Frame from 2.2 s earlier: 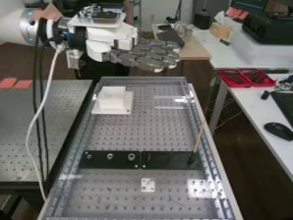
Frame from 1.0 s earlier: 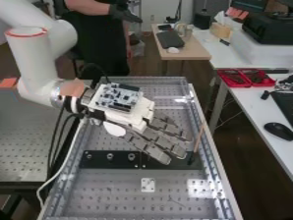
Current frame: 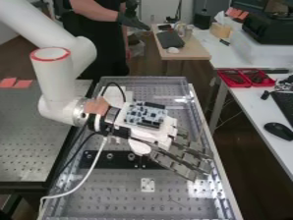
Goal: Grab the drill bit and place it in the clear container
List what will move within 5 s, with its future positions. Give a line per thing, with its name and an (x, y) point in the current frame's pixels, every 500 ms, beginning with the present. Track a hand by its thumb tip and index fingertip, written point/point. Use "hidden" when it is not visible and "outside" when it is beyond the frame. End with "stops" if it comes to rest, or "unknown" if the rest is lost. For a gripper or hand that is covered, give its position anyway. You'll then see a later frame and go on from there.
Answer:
small thin drill bit: hidden hidden hidden hidden hidden hidden hidden hidden hidden (165, 83) (160, 68)
five-fingered robot hand: (185, 140)/(201, 153) (184, 145)/(195, 155) (181, 146)/(188, 154) (178, 148)/(183, 155) (176, 151)/(178, 156) (174, 152)/(176, 156) (172, 152)/(174, 156) (171, 148)/(174, 152) (169, 127)/(173, 129) (161, 80)/(166, 79) (157, 67)/(162, 65)
human hand in black glove on the left: (140, 22)/(150, 28) (141, 25)/(151, 31) (142, 27)/(150, 32) (142, 29)/(149, 34) (143, 30)/(149, 34) (143, 31)/(149, 35) (143, 31)/(148, 34) (143, 25)/(148, 28) (142, 9)/(148, 12) outside outside

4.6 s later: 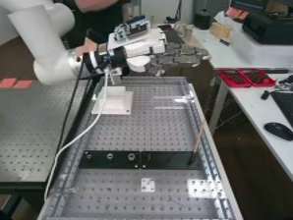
small thin drill bit: (163, 77) (160, 66) (162, 81) hidden hidden (158, 98) stops
five-fingered robot hand: (158, 74)/(163, 72) (157, 65)/(161, 63) (160, 77)/(164, 76) (160, 89)/(165, 89) (163, 89)/(173, 90) (167, 79)/(183, 80) (164, 58)/(187, 60) (155, 39)/(180, 40) (149, 31)/(178, 26) (145, 27)/(173, 21) (147, 25)/(176, 21)
human hand in black glove on the left: outside outside (143, 11)/(147, 13) (143, 16)/(148, 19) (142, 16)/(150, 19) (138, 5)/(148, 9) outside outside outside outside outside
bare human hand on the right: outside outside outside (130, 53)/(129, 59) (130, 53)/(128, 58) (130, 50)/(128, 56) outside (167, 30)/(174, 31) (161, 39)/(170, 39) stops

